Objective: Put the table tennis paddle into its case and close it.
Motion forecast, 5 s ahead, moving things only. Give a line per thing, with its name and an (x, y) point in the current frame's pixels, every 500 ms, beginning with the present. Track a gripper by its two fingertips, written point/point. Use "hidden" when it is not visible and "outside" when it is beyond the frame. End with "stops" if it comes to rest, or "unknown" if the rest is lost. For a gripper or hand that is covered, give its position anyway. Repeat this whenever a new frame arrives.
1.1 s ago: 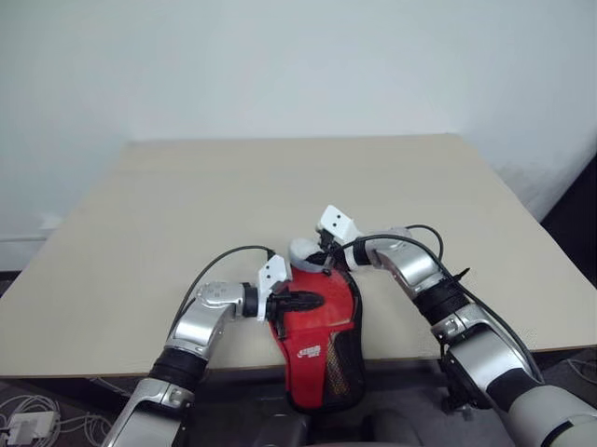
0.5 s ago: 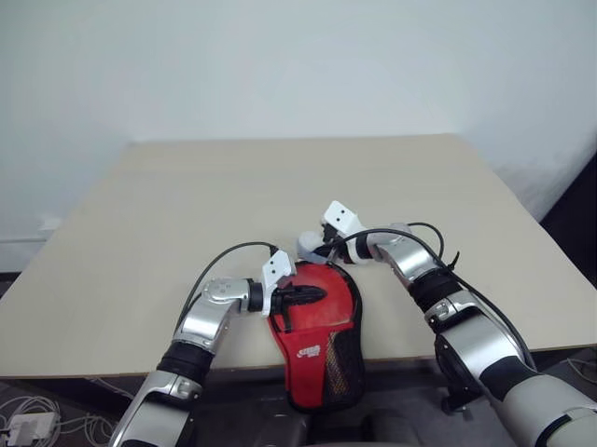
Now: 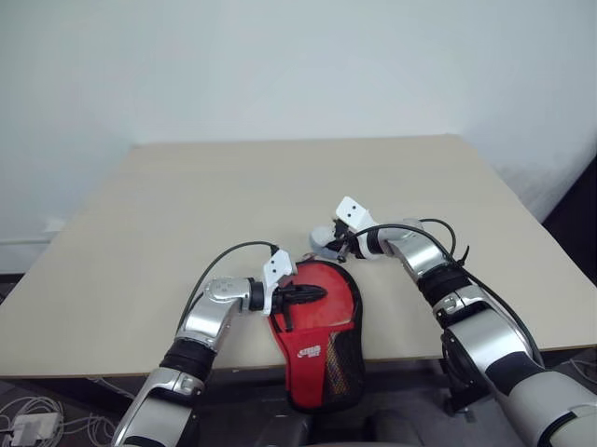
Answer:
red and black paddle case: (318, 331) (319, 331) (321, 330) (325, 330) (329, 329) (330, 329) (331, 329) (334, 333) stops
pale blue plush zipper charm: (326, 242) (339, 239) (363, 244) (387, 255) (402, 274) (409, 302) (413, 347) (419, 385) (423, 418) (426, 404) (417, 375)
left gripper: (327, 293)/(325, 291) (328, 293)/(326, 291) (330, 295)/(327, 292) (334, 295)/(331, 292) (339, 295)/(336, 292) (340, 295)/(337, 292) (340, 295)/(337, 292) (340, 295)/(337, 292) (340, 295)/(337, 292) (339, 294)/(336, 291) (337, 290)/(334, 284)
right gripper: (325, 246)/(326, 240) (337, 242)/(339, 237) (362, 247)/(364, 240) (386, 259)/(389, 251) (404, 280)/(406, 269) (411, 311)/(410, 294) (420, 358)/(415, 336) (428, 395)/(420, 372) (434, 431)/(424, 404) (436, 420)/(422, 384) (405, 308)/(408, 273)

